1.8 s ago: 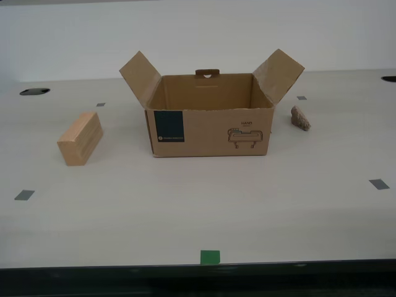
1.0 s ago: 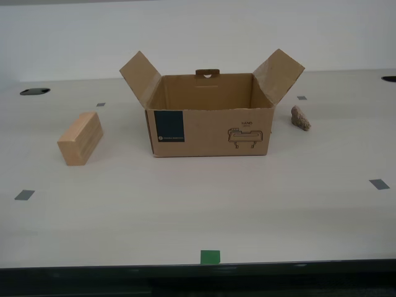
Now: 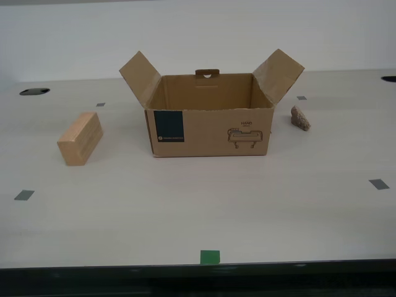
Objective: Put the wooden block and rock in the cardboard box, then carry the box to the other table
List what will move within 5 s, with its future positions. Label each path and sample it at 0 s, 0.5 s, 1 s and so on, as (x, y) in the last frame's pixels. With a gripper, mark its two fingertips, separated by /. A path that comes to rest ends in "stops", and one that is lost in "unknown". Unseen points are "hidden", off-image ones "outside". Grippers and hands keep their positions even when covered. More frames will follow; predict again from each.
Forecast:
left gripper: outside outside outside (0, 26)/(5, 9) (0, 24)/(12, 7) (0, 24)/(14, 6) stops

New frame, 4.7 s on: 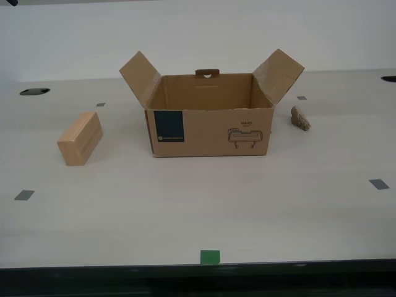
left gripper: (0, 22)/(16, 5) (0, 22)/(16, 5) (0, 22)/(16, 5) (0, 22)/(16, 5) (0, 21)/(17, 4) outside outside outside outside (0, 17)/(30, 0) (6, 50)/(46, 34)

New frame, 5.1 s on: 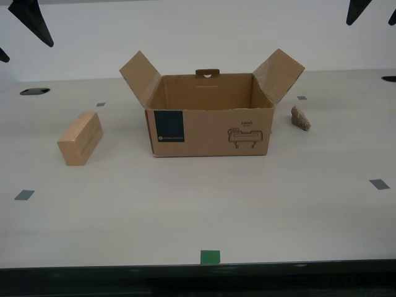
left gripper: (8, 61)/(52, 46) (30, 94)/(70, 82) (48, 108)/(84, 99) (51, 120)/(87, 114) (54, 132)/(89, 128) (56, 140)/(91, 137) (57, 141)/(93, 138) (59, 142)/(95, 139) (61, 148)/(97, 143) (62, 154)/(99, 148) (64, 153)/(98, 149)
right gripper: (348, 25)/(390, 25) (325, 65)/(360, 67) (309, 92)/(339, 95) (304, 101)/(332, 101) (298, 109)/(326, 108) (293, 115)/(318, 112) (290, 115)/(312, 112) (291, 117)/(311, 113) (290, 121)/(310, 116) (289, 125)/(309, 120) (291, 124)/(307, 120)

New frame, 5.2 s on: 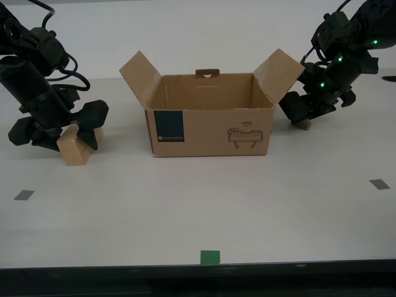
wooden block: (80, 138) (85, 138) (84, 130) (76, 92) (69, 30) hidden hidden hidden hidden (180, 12) (188, 50)
small brown rock: (301, 119) (301, 119) (304, 108) (315, 92) (327, 52) hidden hidden hidden hidden hidden (244, 53)
left gripper: (64, 152)/(97, 150) (69, 150)/(99, 148) (68, 142)/(97, 140) (60, 105)/(91, 102) (52, 44)/(86, 43) outside outside outside outside (160, 24)/(193, 25) (167, 63)/(197, 67)
right gripper: (293, 124)/(306, 119) (293, 123)/(306, 119) (295, 113)/(309, 109) (304, 97)/(319, 93) (317, 57)/(334, 52) outside outside outside outside outside (235, 59)/(252, 57)

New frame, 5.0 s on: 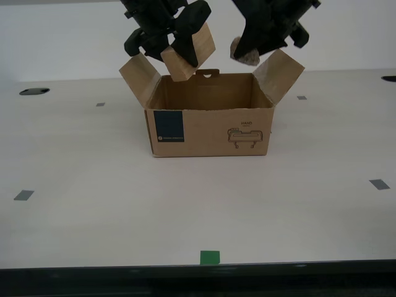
wooden block: (188, 50) (189, 50) (186, 53) (188, 76) (190, 99) (191, 113) stops
small brown rock: (244, 53) (243, 67) (243, 67) hidden hidden hidden hidden hidden hidden hidden hidden
left gripper: (167, 63)/(197, 67) (167, 63)/(197, 67) (165, 65)/(196, 69) (168, 69)/(196, 69) (171, 74)/(197, 69) (171, 75)/(196, 68) (166, 62)/(191, 56) (158, 13)/(186, 9) outside outside outside
right gripper: (235, 58)/(252, 56) (234, 73)/(251, 71) (234, 74)/(251, 72) (230, 69)/(250, 70) (226, 64)/(248, 69) (227, 55)/(250, 63) (233, 43)/(255, 52) outside outside outside outside

